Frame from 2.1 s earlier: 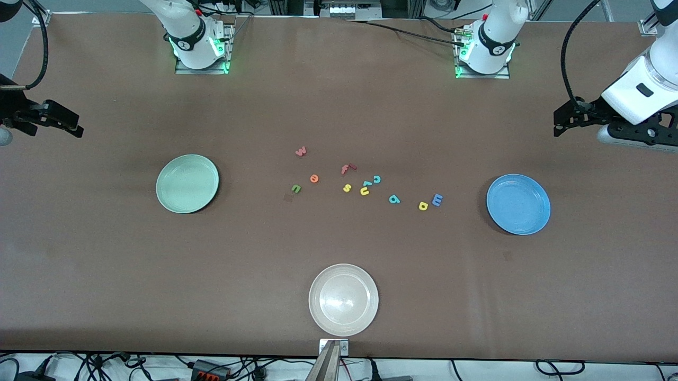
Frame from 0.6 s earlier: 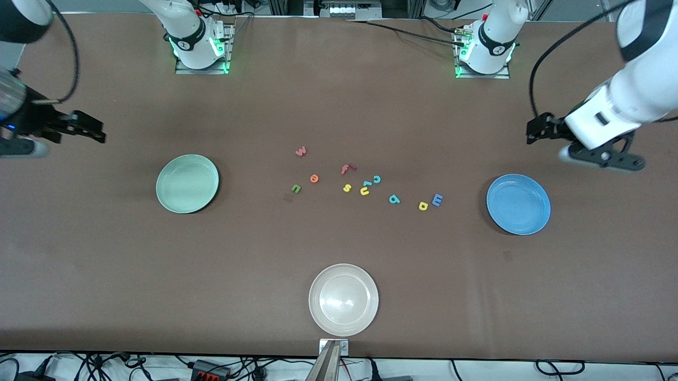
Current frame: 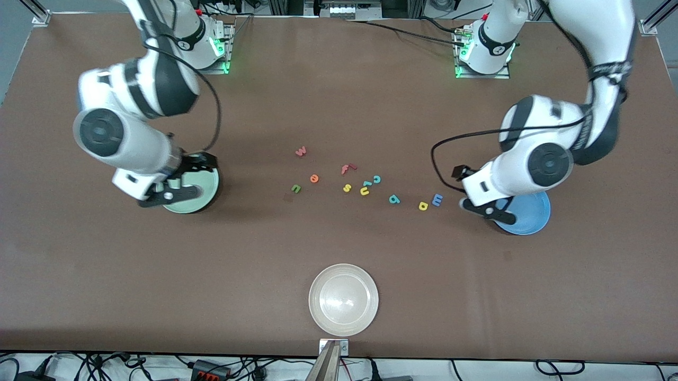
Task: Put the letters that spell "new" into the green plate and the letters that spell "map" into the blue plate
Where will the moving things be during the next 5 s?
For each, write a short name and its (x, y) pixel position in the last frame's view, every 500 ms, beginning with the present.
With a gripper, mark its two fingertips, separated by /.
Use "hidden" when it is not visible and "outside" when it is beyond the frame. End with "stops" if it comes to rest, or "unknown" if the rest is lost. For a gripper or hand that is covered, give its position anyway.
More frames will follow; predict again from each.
green letter n: (296, 189) (296, 189) hidden hidden hidden hidden hidden hidden hidden hidden (198, 184)
blue letter m: (436, 200) hidden hidden hidden hidden hidden hidden (506, 198) (506, 198) hidden hidden
robot's left gripper: (462, 177)/(493, 187) (435, 190)/(461, 200) (430, 196)/(446, 203) (437, 200)/(444, 203) (493, 197)/(501, 200) (495, 190)/(511, 196) (465, 192)/(492, 205) (425, 195)/(452, 206) (409, 197)/(431, 205) (418, 204)/(426, 207) (440, 202)/(448, 204)
robot's right gripper: (173, 175)/(207, 169) (243, 184)/(273, 188) (273, 183)/(295, 196) (284, 185)/(301, 198) (290, 186)/(302, 196) (293, 190)/(299, 195) (244, 196)/(250, 199) (198, 184)/(205, 186) (186, 183)/(199, 186) (222, 192)/(252, 191) (284, 193)/(308, 186)

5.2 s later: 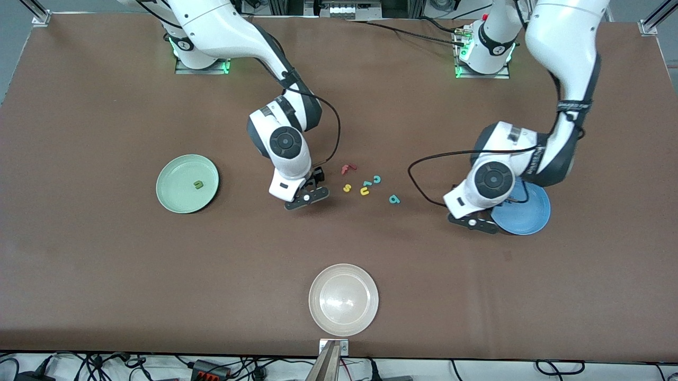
robot's left gripper: (468, 198)/(477, 200) (508, 191)/(517, 192) (522, 191)/(534, 194) (495, 192)/(523, 202) (440, 192)/(469, 202) (404, 204)/(431, 194) (391, 204)/(414, 190) (390, 201)/(402, 194) (389, 201)/(399, 195) stops
robot's right gripper: (292, 193)/(314, 185) (306, 183)/(327, 174) (308, 182)/(323, 176) (309, 184)/(316, 180) (260, 190)/(269, 188) (207, 179)/(216, 179) (193, 175)/(202, 176) (190, 178)/(207, 180) (219, 176)/(248, 174) (272, 163)/(298, 168) (292, 151)/(311, 166)

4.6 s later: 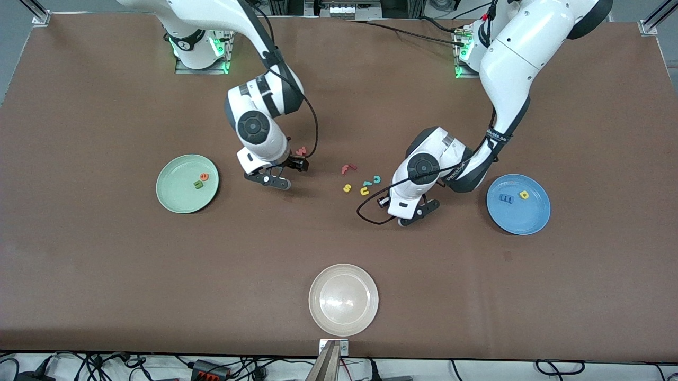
robot's left gripper: (388, 201)/(397, 196) (388, 202)/(396, 198) (390, 205)/(400, 201) (392, 205)/(403, 203) (393, 206)/(402, 204) (431, 212)/(440, 210) (499, 205)/(509, 205) (515, 204)/(536, 206) (516, 205)/(550, 211) (549, 192)/(590, 196) (565, 143)/(611, 148)
robot's right gripper: (274, 162)/(300, 168) (292, 149)/(311, 165) (293, 145)/(307, 159) (297, 146)/(307, 156) (298, 147)/(308, 156) (300, 151)/(305, 155) (252, 165)/(258, 169) (183, 173)/(191, 175) (173, 182)/(181, 183) (174, 185)/(189, 188) (156, 184)/(186, 190)

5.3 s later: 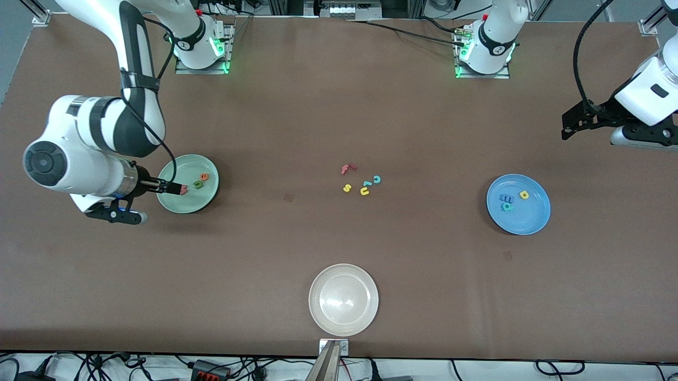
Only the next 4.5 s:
robot's left gripper: (564, 137)/(608, 141) (560, 137)/(604, 142) (558, 136)/(602, 141) (555, 134)/(599, 140) (554, 132)/(598, 138) (551, 131)/(595, 138) stops
robot's right gripper: (145, 184)/(177, 190) (136, 194)/(169, 197) (47, 175)/(87, 178) (14, 149)/(58, 151) (29, 132)/(70, 135) (39, 127)/(79, 129) (36, 120)/(76, 122) stops

